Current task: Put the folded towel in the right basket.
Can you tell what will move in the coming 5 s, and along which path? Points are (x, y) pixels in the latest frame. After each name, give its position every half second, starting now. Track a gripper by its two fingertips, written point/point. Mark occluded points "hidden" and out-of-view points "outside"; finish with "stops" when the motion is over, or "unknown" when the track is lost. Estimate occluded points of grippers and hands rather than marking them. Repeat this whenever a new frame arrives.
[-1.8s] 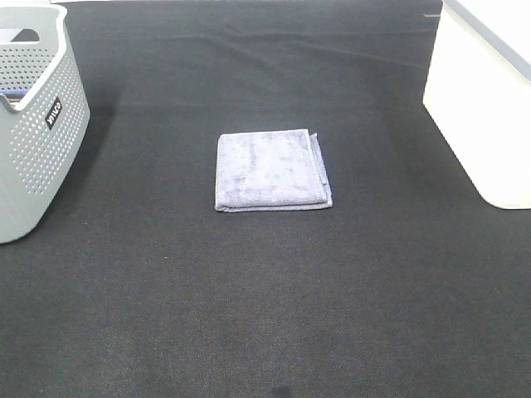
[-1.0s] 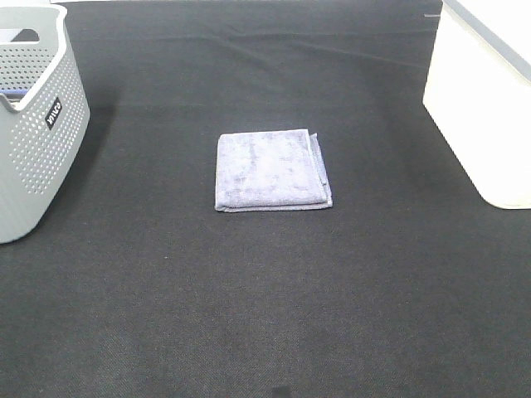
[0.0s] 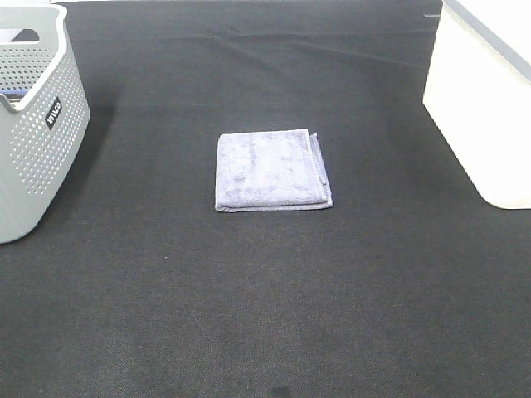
black robot gripper: outside outside outside outside outside outside outside outside (335, 82)/(390, 90) (305, 139)/(351, 155) (300, 159)/(335, 173)

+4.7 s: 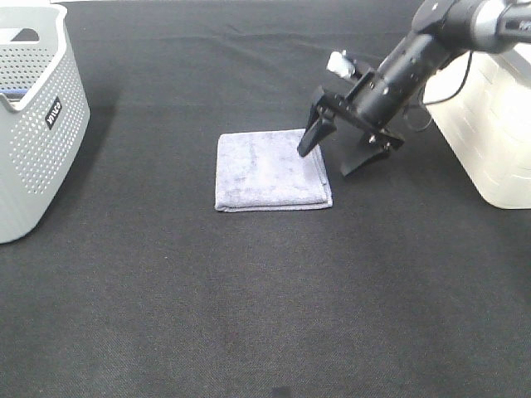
folded lavender towel: (271, 170) (271, 170) (271, 170) (277, 160) (321, 98) (406, 17) (514, 18) (526, 38) hidden hidden hidden
black robot gripper: (301, 156)/(344, 174) (299, 161)/(327, 173) (296, 166)/(310, 171) (298, 155)/(302, 155) (309, 99)/(314, 99) outside outside outside outside outside outside

